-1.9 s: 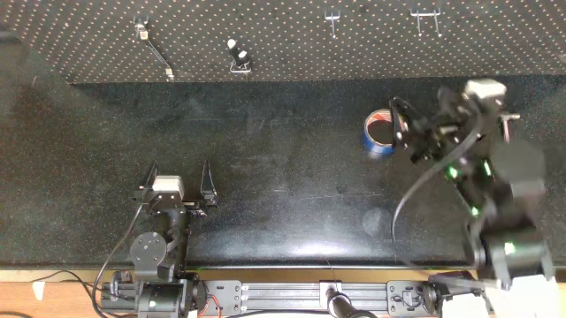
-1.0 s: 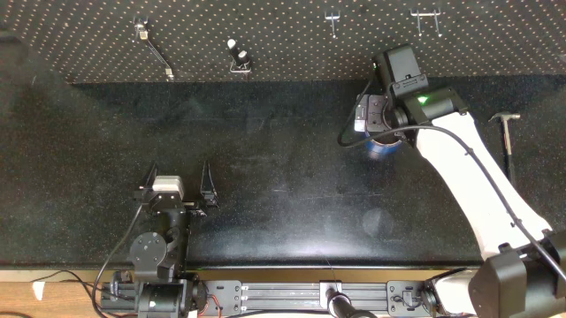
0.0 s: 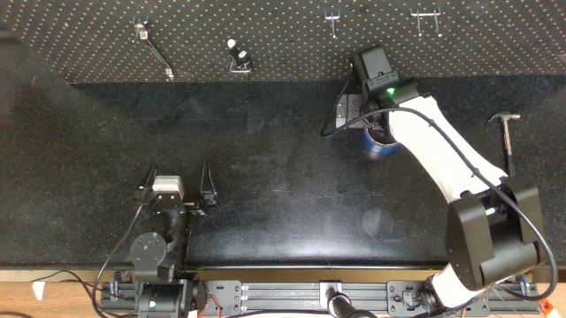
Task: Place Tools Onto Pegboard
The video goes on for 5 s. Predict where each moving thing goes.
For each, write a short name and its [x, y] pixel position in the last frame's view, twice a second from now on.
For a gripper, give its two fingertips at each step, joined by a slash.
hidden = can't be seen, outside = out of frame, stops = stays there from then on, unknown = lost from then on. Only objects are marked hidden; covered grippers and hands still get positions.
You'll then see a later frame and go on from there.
blue tape roll: [385, 132] [385, 132] [385, 132] [376, 104] [368, 76] [358, 55] [348, 34] [343, 33] [341, 31] [339, 28] [335, 31]
robot's right gripper: [346, 114]/[387, 116] [345, 118]/[385, 120] [348, 127]/[379, 126] [361, 126]/[363, 125] [354, 88]/[356, 88] [327, 56]/[329, 55] [320, 48]/[322, 47] [316, 46]/[318, 45] [315, 46]/[317, 45] [313, 41]/[315, 41] [309, 43]/[318, 39]

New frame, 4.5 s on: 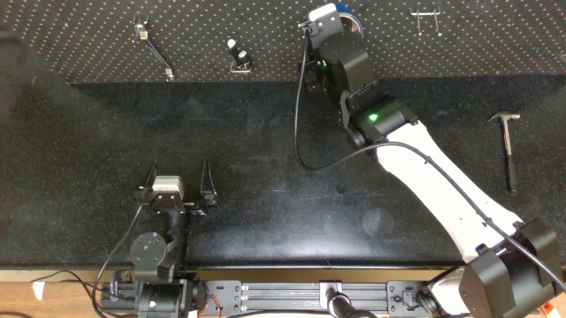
robot's right gripper: [313, 41]/[315, 41] [309, 43]/[318, 39] [307, 46]/[317, 42] [315, 64]/[325, 60] [397, 142]/[417, 138] [492, 150]/[545, 164] [490, 155]/[536, 162] [483, 156]/[526, 160] [494, 151]/[541, 152] [496, 167]/[540, 166] [493, 170]/[536, 166]

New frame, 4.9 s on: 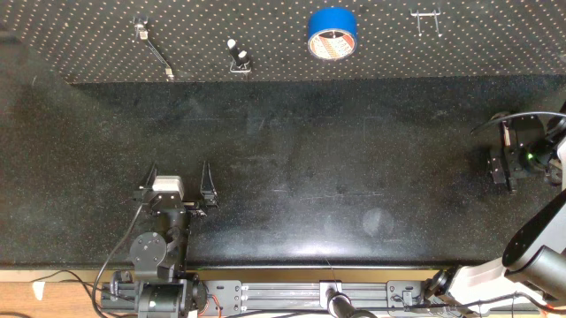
claw hammer with black handle: [508, 152] [508, 152] [508, 152] [508, 152] [508, 152] [508, 152] [508, 152] [505, 152] [504, 152] [502, 152] [496, 151]
robot's right gripper: [492, 171]/[536, 167] [491, 172]/[533, 168] [490, 172]/[532, 168] [490, 172]/[532, 168] [497, 171]/[526, 167] [500, 170]/[524, 167] [504, 169]/[520, 167] [509, 169]/[515, 168] [506, 169]/[517, 167] [508, 170]/[511, 170] [507, 169]/[509, 169]

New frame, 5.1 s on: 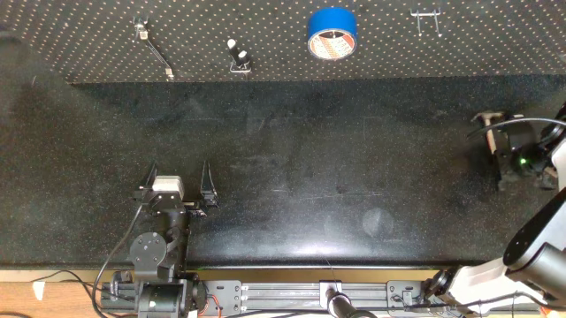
claw hammer with black handle: [494, 150] [535, 100] [485, 48] [453, 49] [456, 51] [459, 54] [441, 53] [427, 51] [426, 50] [424, 47] [424, 41]
robot's right gripper: [499, 168]/[501, 168] [529, 118]/[531, 118] [474, 62]/[476, 62] [445, 69]/[447, 69] [432, 66]/[434, 66] [437, 68]/[439, 67] [435, 79]/[437, 79] [424, 81]/[426, 81] [422, 83]/[423, 83] [409, 84]/[433, 83] [399, 90]/[443, 89]

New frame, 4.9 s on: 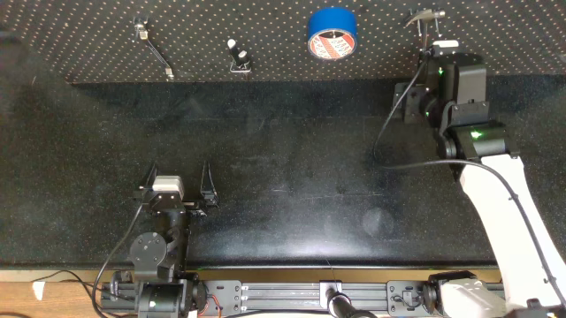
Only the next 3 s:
robot's right gripper: [397, 86]/[440, 85] [437, 134]/[489, 136] [458, 174]/[521, 176] [442, 153]/[497, 154] [423, 158]/[470, 159] [419, 161]/[468, 157] [419, 161]/[468, 157]

